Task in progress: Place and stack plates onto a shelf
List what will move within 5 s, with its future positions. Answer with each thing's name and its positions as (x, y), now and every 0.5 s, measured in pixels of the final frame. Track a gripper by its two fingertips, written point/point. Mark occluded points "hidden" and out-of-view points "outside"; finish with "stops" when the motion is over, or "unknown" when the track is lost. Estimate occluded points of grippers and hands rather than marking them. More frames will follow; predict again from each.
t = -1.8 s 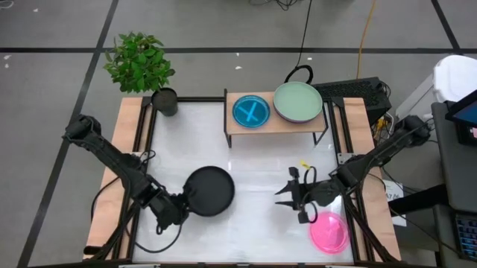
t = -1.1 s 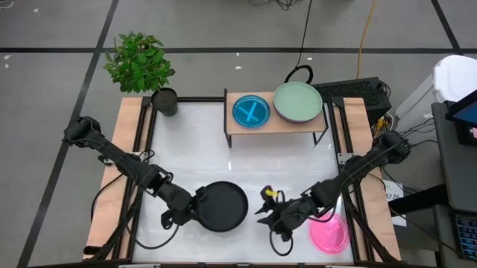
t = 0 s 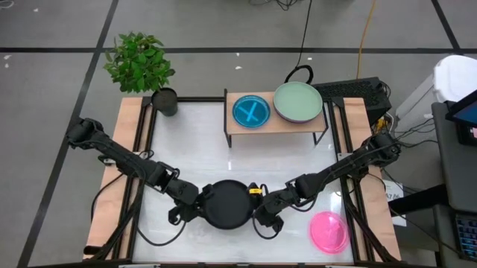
black plate: (228, 204) (233, 204) (231, 199) (247, 193) (265, 175) (273, 151) (285, 110) (297, 98) stops
robot's left gripper: (206, 216)/(206, 217) (215, 208)/(212, 210) (225, 198)/(218, 210) (229, 190)/(225, 205) (230, 184)/(229, 199) (240, 181)/(241, 196) (245, 186)/(245, 201) (245, 187)/(244, 203) (244, 190)/(244, 205) (244, 192)/(243, 207) (242, 196)/(240, 212)
robot's right gripper: (248, 217)/(246, 213) (250, 215)/(250, 215) (249, 213)/(249, 213) (263, 210)/(263, 210) (277, 195)/(277, 195) (286, 172)/(286, 172) (294, 133)/(294, 133) (303, 116)/(303, 116) (303, 115)/(303, 112) (300, 128)/(301, 122) (309, 196)/(309, 188)

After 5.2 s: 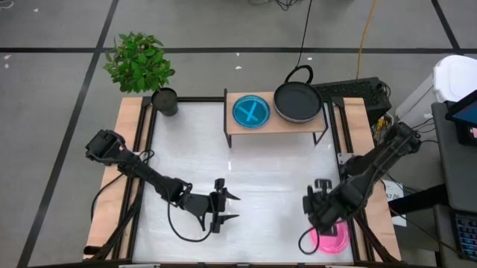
translucent pink plate: (329, 232) (329, 234) (324, 237) (308, 231) (291, 215) (278, 206) (266, 197) stops
robot's left gripper: (240, 200)/(239, 216) (239, 203)/(237, 219) (240, 198)/(239, 214) (241, 195)/(240, 211) (242, 194)/(241, 209) (243, 187)/(242, 202) (248, 203)/(241, 211) (254, 199)/(247, 204) (252, 199)/(248, 200) (252, 202)/(250, 203) (252, 204)/(249, 205)
robot's right gripper: (316, 211)/(316, 203) (316, 222)/(315, 217) (317, 222)/(317, 221) (305, 216)/(305, 216) (293, 193)/(293, 193) (276, 182)/(276, 182) (270, 181)/(270, 181) stops

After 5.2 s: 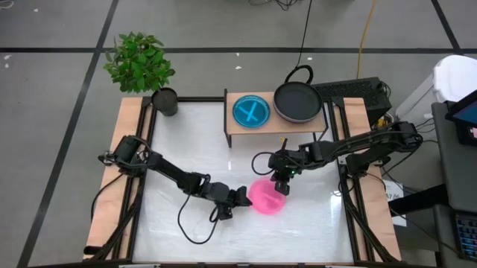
translucent pink plate: (267, 196) (268, 196) (267, 196) (266, 196) (267, 196) (267, 195) (263, 192) (259, 190) (257, 176) (255, 147) (257, 115)
robot's left gripper: (252, 204)/(249, 205) (249, 201)/(246, 202) (249, 195)/(246, 197) (251, 200)/(247, 201) (254, 198)/(250, 199) (253, 199)/(250, 200) (251, 200)/(251, 200) (242, 198)/(242, 198) (239, 185)/(239, 185) (238, 160)/(238, 160) (242, 124)/(242, 125)
robot's right gripper: (270, 179)/(270, 178) (269, 183)/(270, 180) (272, 191)/(272, 188) (277, 194)/(277, 191) (280, 197)/(280, 194) (280, 198)/(281, 195) (279, 196)/(279, 192) (280, 193)/(280, 189) (281, 184)/(281, 184) (285, 179)/(285, 179) (289, 169)/(289, 169)

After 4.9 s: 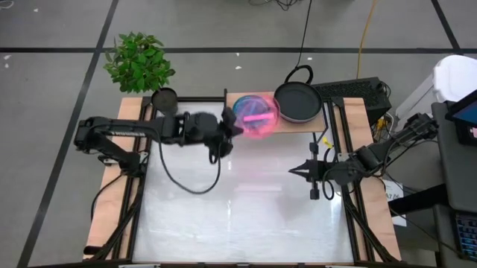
translucent pink plate: (257, 116) (255, 111) stops
robot's left gripper: (243, 131)/(243, 131) (244, 114)/(244, 114) (245, 120)/(245, 120) (246, 120)/(245, 123) (243, 121)/(243, 126) (238, 129)/(238, 133) (228, 157)/(228, 157) (202, 163)/(202, 163) (189, 164)/(189, 164) stops
robot's right gripper: (289, 171)/(289, 171) (289, 167)/(289, 167) (289, 168)/(289, 168) (289, 168)/(289, 168) (289, 168)/(289, 168) (288, 168)/(288, 168) (294, 167)/(294, 167) (297, 167)/(297, 167) (299, 166)/(299, 166) stops

